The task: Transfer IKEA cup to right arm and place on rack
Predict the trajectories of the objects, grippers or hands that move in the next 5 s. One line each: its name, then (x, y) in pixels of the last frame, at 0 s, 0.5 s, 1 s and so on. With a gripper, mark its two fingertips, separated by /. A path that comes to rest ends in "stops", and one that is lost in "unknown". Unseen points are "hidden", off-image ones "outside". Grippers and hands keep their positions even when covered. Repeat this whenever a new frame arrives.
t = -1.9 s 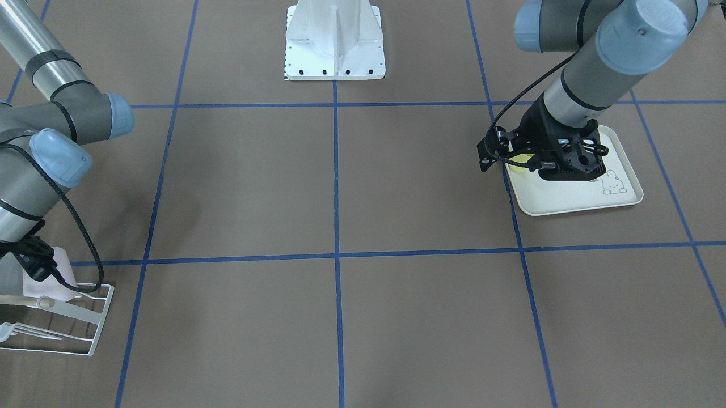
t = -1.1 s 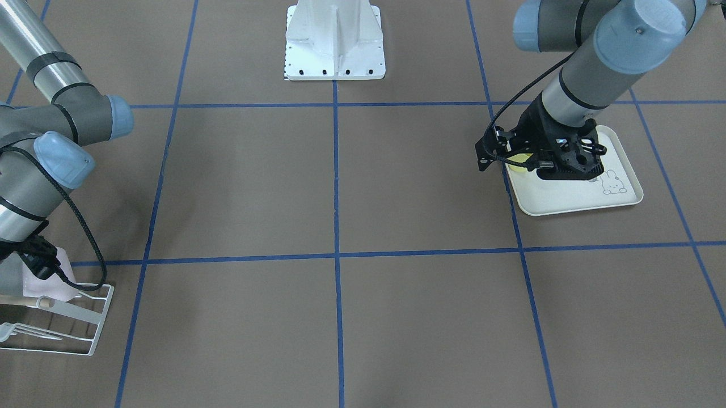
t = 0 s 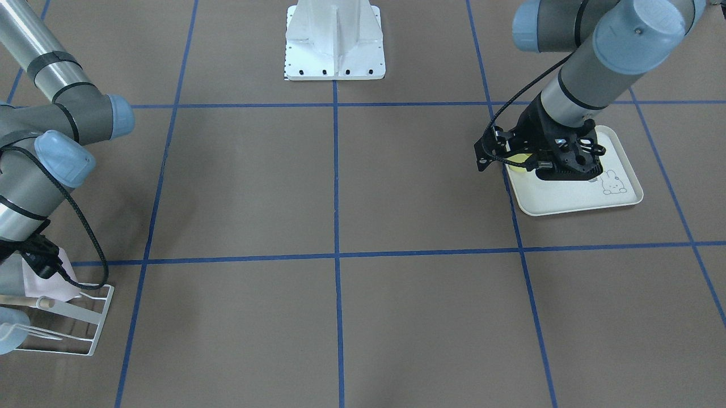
yellow plastic cup: (525, 152) (525, 152) (525, 152) (525, 152) (525, 152) (525, 152) (525, 150) (524, 148) (527, 139) (525, 127) (503, 125)
robot's left gripper: (525, 167)/(480, 166) (524, 166)/(480, 165) (537, 171)/(492, 169) (589, 159)/(544, 156) (597, 149)/(555, 145) (565, 144)/(527, 141) (565, 141)/(529, 139) (550, 142)/(536, 141) (540, 134)/(539, 134) (551, 117)/(550, 117) (525, 116)/(524, 116)
robot's right gripper: outside outside (0, 294)/outside (87, 258)/(26, 288) (140, 226)/(80, 254) (160, 213)/(103, 240) (165, 211)/(110, 238) (169, 209)/(114, 236) (175, 208)/(121, 235) (196, 204)/(145, 232) (238, 198)/(190, 227)

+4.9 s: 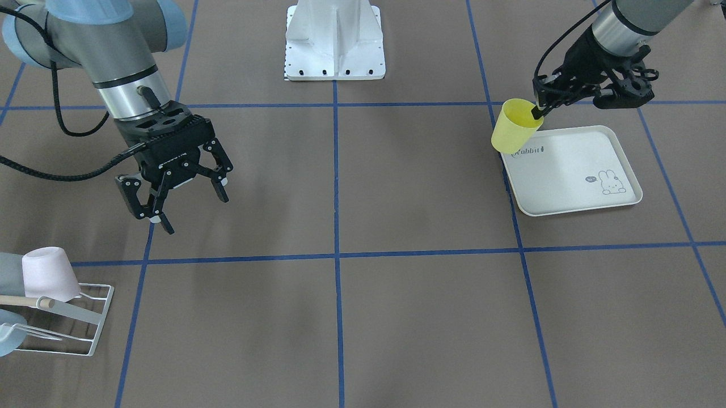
yellow plastic cup: (515, 126) (469, 123) (437, 125) (406, 128) (384, 128) (377, 126) (370, 123) (365, 121) stops
robot's left gripper: (539, 115)/(538, 115) (482, 107)/(481, 108) (442, 102)/(442, 103) (420, 106)/(420, 106) (402, 111)/(402, 111) (392, 108)/(391, 108) (385, 105)/(385, 105) (383, 104)/(383, 104) (381, 103)/(381, 104) (381, 103)/(380, 103) (387, 94)/(371, 99)
robot's right gripper: (225, 201)/(176, 229) (282, 183)/(240, 212) (333, 157)/(298, 188) (352, 134)/(322, 163) (360, 128)/(330, 155) (362, 126)/(330, 152) (362, 125)/(331, 151) (362, 125)/(332, 150) (362, 126)/(334, 150) (363, 129)/(339, 148) (364, 130)/(342, 145)

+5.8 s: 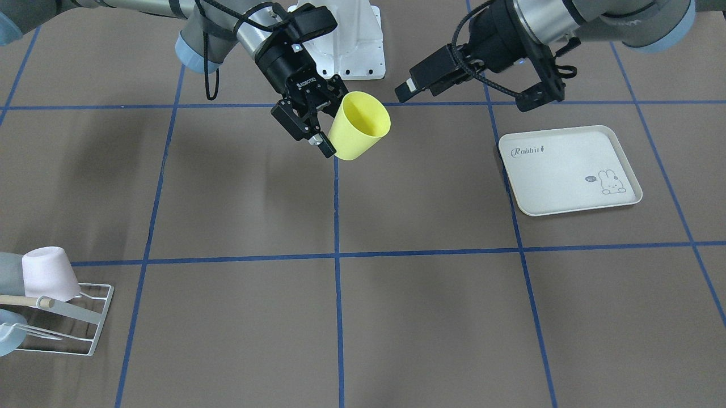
yellow plastic cup: (358, 126) (312, 169) (253, 205) (172, 227) (91, 248) (39, 271) (11, 294) (4, 315) (0, 327) (0, 332) (0, 336)
robot's left gripper: (449, 105)/(418, 109) (492, 138)/(461, 140) (548, 170)/(515, 170) (597, 189)/(555, 187) stops
robot's right gripper: (346, 152)/(324, 167) (312, 187)/(287, 200) (252, 204)/(223, 215) (174, 218)/(149, 230) (70, 239)/(50, 258) outside outside outside outside outside outside

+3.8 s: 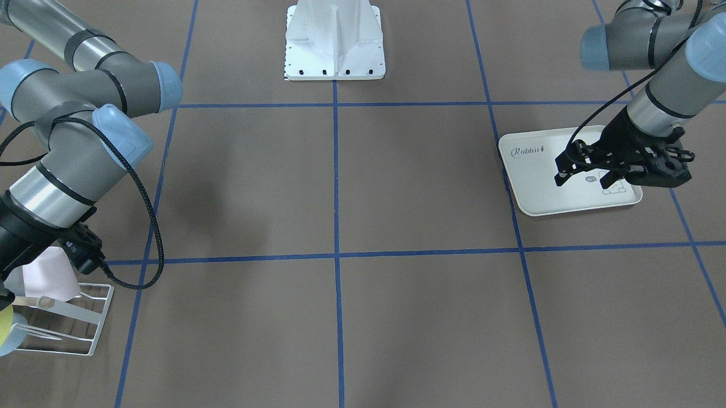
yellow plastic cup: (0, 325) (0, 330) (0, 334) (0, 339) (10, 341) (20, 343) (26, 344) stops
robot's left gripper: (600, 185)/(558, 182) (599, 185)/(557, 182) (599, 186)/(557, 182) (599, 186)/(558, 183) (600, 187)/(558, 184) (599, 187)/(558, 184) (599, 187)/(557, 184) (607, 188)/(564, 183) (679, 190)/(629, 182) outside/(717, 161) outside
robot's right gripper: outside outside outside outside outside outside outside outside (44, 288)/outside (64, 278)/outside (64, 265)/outside

